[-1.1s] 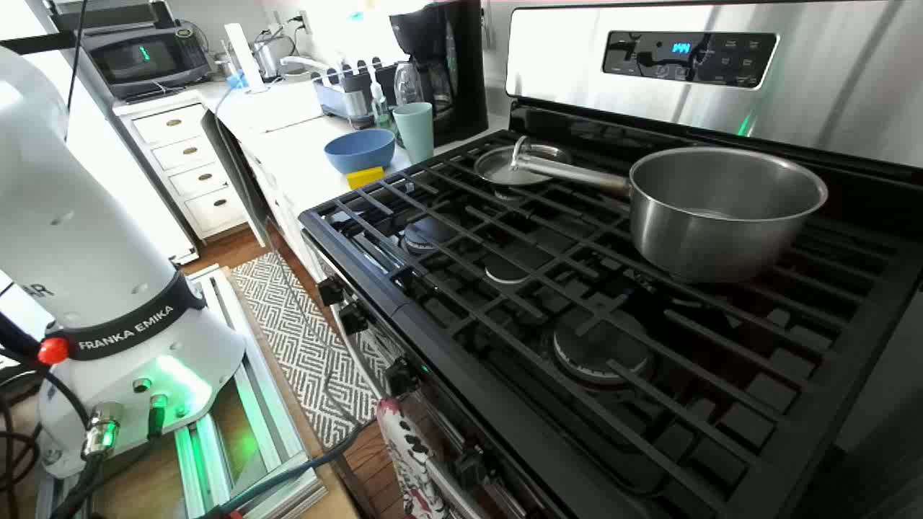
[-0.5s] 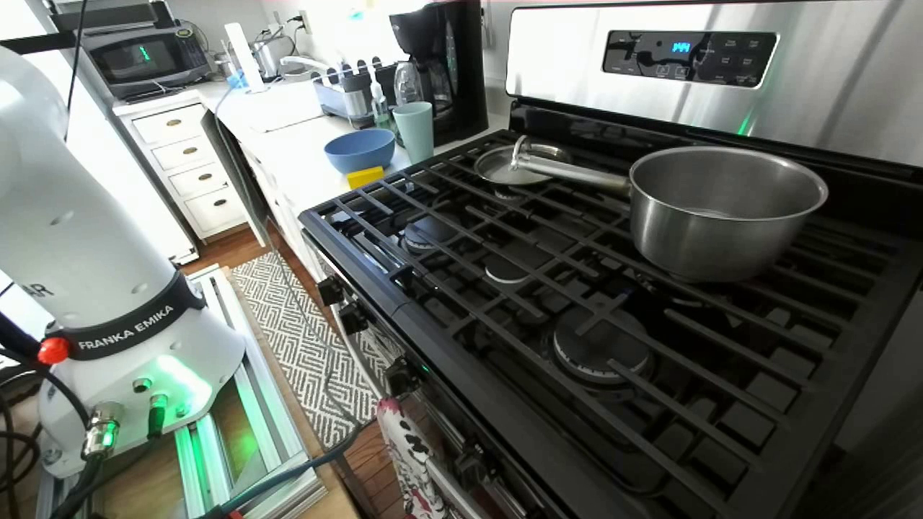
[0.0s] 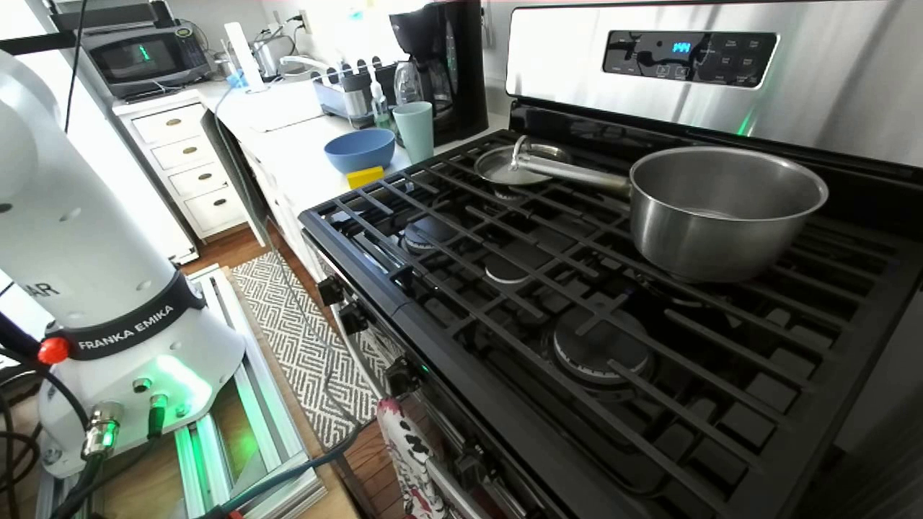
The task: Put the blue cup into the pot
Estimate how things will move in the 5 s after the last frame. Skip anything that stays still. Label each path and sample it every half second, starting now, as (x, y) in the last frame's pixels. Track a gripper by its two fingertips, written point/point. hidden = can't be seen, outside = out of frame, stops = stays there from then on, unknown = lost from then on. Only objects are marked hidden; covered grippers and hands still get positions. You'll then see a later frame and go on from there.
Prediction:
light blue cup: (414, 131) (414, 131) (414, 131) (415, 131) (419, 129) (421, 129) (420, 130) (412, 133) (413, 115) (430, 92) (464, 78)
gripper: outside (364, 48)/(348, 48) (378, 66)/(363, 65) (398, 98)/(374, 92) (428, 117)/(404, 108) (430, 118)/(407, 108) (430, 133)/(412, 124) (416, 133)/(410, 129) (418, 117)/(417, 117) (446, 65)/(446, 65) (465, 70)/(464, 70)

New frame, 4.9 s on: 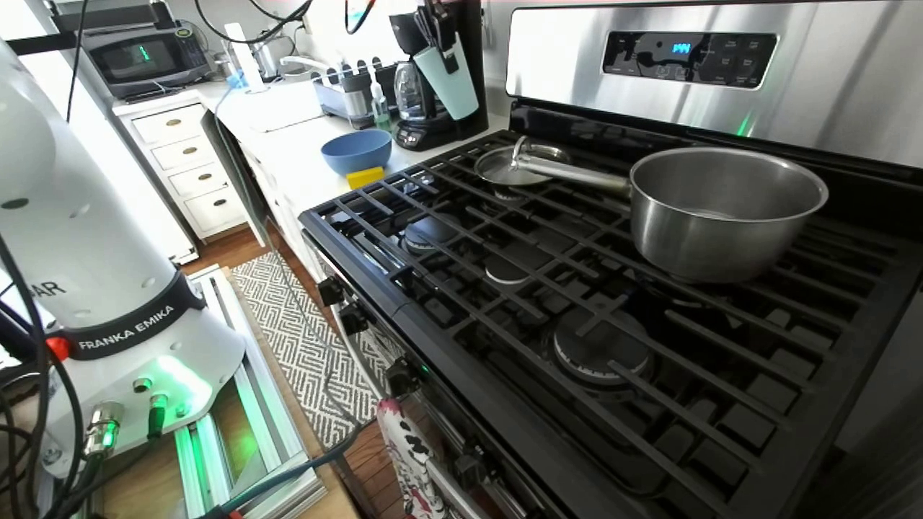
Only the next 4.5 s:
light blue cup: (447, 79) (573, 72) (665, 45) (674, 71) (711, 128) (731, 160) (724, 168) (725, 169) (726, 175) (720, 186)
gripper: (454, 70)/(453, 70) (580, 65)/(580, 64) (662, 33)/(662, 32) (671, 61)/(671, 60) (716, 134)/(718, 133) (713, 152)/(715, 151) (698, 164)/(700, 163) (706, 161)/(708, 160) (712, 168)/(715, 166) (702, 180)/(706, 178)

